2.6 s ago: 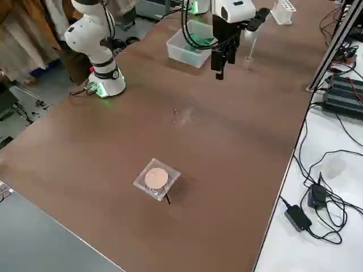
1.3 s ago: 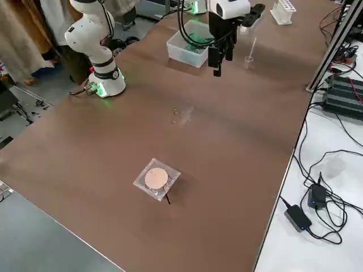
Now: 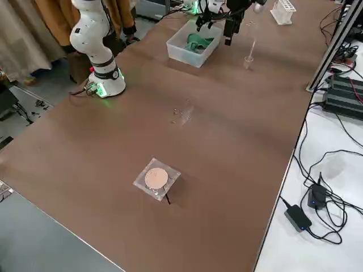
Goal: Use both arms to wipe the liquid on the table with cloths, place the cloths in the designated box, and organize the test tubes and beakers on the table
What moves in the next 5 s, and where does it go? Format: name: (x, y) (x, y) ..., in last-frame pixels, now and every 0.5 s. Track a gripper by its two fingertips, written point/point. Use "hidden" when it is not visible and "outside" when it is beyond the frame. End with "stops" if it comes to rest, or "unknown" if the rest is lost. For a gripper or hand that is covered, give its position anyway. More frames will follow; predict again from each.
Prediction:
green cloth: (200, 41) (200, 41) (200, 41) (202, 39) (203, 37) (218, 23) (229, 24) (238, 29) (244, 33) (240, 31) (242, 25)
green cloth: (192, 49) (192, 49) (192, 49) (192, 49) (192, 49) (192, 49) (192, 49) (192, 49) (192, 49) (192, 50) (199, 52)
robot's left gripper: (200, 29)/(210, 26) (195, 36)/(205, 33) (199, 40)/(207, 36) (201, 41)/(202, 40) (208, 32)/(208, 32) (229, 10)/(229, 10) outside (254, 15)/(254, 15) (250, 26)/(250, 26) (244, 26)/(244, 26) (240, 19)/(240, 19)
robot's right gripper: (228, 44)/(236, 33) (226, 72)/(233, 61) (225, 77)/(232, 66) (225, 77)/(232, 66) (225, 77)/(233, 66) (224, 57)/(231, 47) (210, 34)/(219, 27) (188, 35)/(197, 34) (187, 53)/(195, 52) (189, 55)/(193, 54) (190, 53)/(192, 53)

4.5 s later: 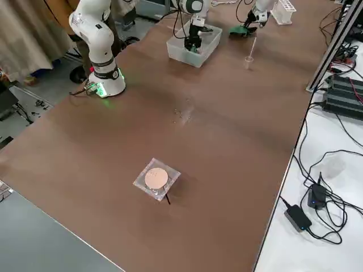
green cloth: (240, 31) (242, 25) (244, 19) (245, 14) (246, 19) (250, 26) (250, 26) (249, 21) (248, 16) (249, 20) (250, 23)
green cloth: (192, 50) (199, 52) (206, 54) (208, 64) (190, 100) (178, 110) (176, 113) (181, 113) (187, 113) (188, 112) (190, 111)
robot's left gripper: (244, 26)/(244, 26) (240, 19)/(240, 19) (242, 9)/(242, 9) (248, 9)/(248, 8) (254, 22)/(254, 22) (257, 31)/(257, 31) (261, 25)/(261, 24) (258, 14)/(258, 14) (249, 10)/(249, 10) (249, 23)/(249, 22) (261, 25)/(260, 24)
robot's right gripper: (189, 55)/(193, 54) (190, 53)/(192, 53) (203, 35)/(205, 34) (208, 61)/(209, 60) (185, 99)/(186, 98) (170, 111)/(171, 110) (168, 112)/(169, 111) (182, 99)/(183, 97) (180, 112)/(181, 110) (176, 134)/(176, 133) (181, 112)/(182, 111)

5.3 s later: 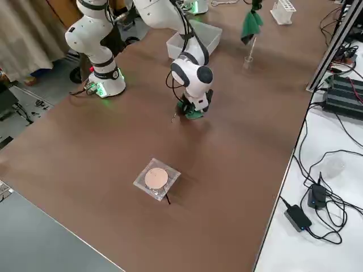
green cloth: (251, 26) (232, 24) (213, 22) (204, 32) (202, 40) stops
green cloth: (191, 110) (185, 113) (180, 116) (180, 113) (183, 109) (185, 107) (195, 75) (202, 41) (198, 38) (198, 40) (197, 42)
robot's left gripper: (254, 10)/(254, 10) outside (215, 0)/outside (206, 11)/(207, 9) (220, 12)/(222, 2) (246, 2)/outside (257, 17)/(258, 11) (264, 27)/(262, 24) (261, 35)/(259, 33) (257, 37)/(255, 36) (257, 38)/(255, 36)
robot's right gripper: (184, 107)/(184, 107) (169, 127)/(169, 126) (168, 122)/(168, 121) (177, 104)/(177, 103) (169, 116)/(169, 115) (168, 119)/(169, 119) (196, 66)/(196, 65) (202, 31)/(203, 31) (192, 32)/(193, 31) (192, 39)/(198, 33) (213, 38)/(220, 27)

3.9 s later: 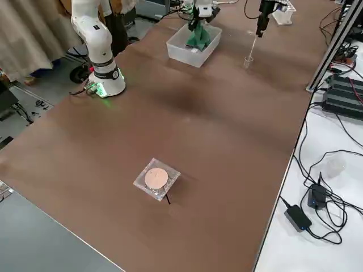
clear test tube: (251, 52) (251, 52) (251, 52) (251, 52) (250, 52) (252, 50) (255, 49) (259, 33) hidden hidden hidden
robot's left gripper: (262, 34)/(260, 32) (258, 37)/(256, 35) (257, 38)/(255, 36) (258, 38)/(256, 37) (257, 40)/(256, 38) (258, 39)/(257, 39) (261, 34)/(260, 34) (263, 16)/(262, 15) (277, 2)/(276, 1) outside outside
robot's right gripper: (194, 30)/(194, 29) (191, 38)/(195, 34) (208, 35)/(216, 25) (227, 54)/(229, 40) (240, 64)/(236, 48) (246, 69)/(235, 56) (248, 71)/(234, 62) (244, 71)/(231, 65) (251, 66)/(237, 62) (253, 66)/(239, 63) (253, 61)/(240, 57)

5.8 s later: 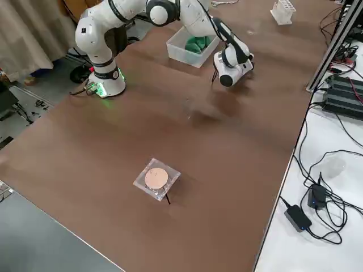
small glass beaker: hidden hidden hidden hidden hidden hidden hidden (158, 149) (155, 155) (151, 162) (151, 166)
robot's right gripper: (251, 60)/(244, 58) (257, 64)/(249, 62) (262, 78)/(254, 76) (257, 88)/(248, 86) (245, 101)/(235, 98) (225, 110)/(214, 105) (189, 131)/(180, 123) (168, 149)/(159, 141) (166, 158)/(158, 150) (156, 164)/(149, 154) (159, 166)/(152, 157)

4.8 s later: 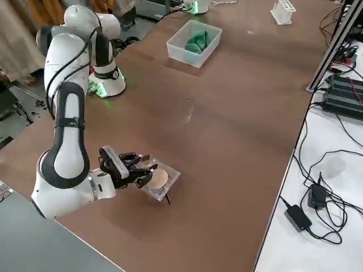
robot's right gripper: (157, 166)/(150, 157) (163, 166)/(156, 157) (164, 167)/(157, 159) (165, 170)/(154, 157) (147, 180)/(136, 162) (146, 175)/(133, 156) (196, 137)/(177, 120) (243, 107)/(225, 91) (259, 84)/(248, 65) (239, 78)/(240, 59) (227, 75)/(233, 58)

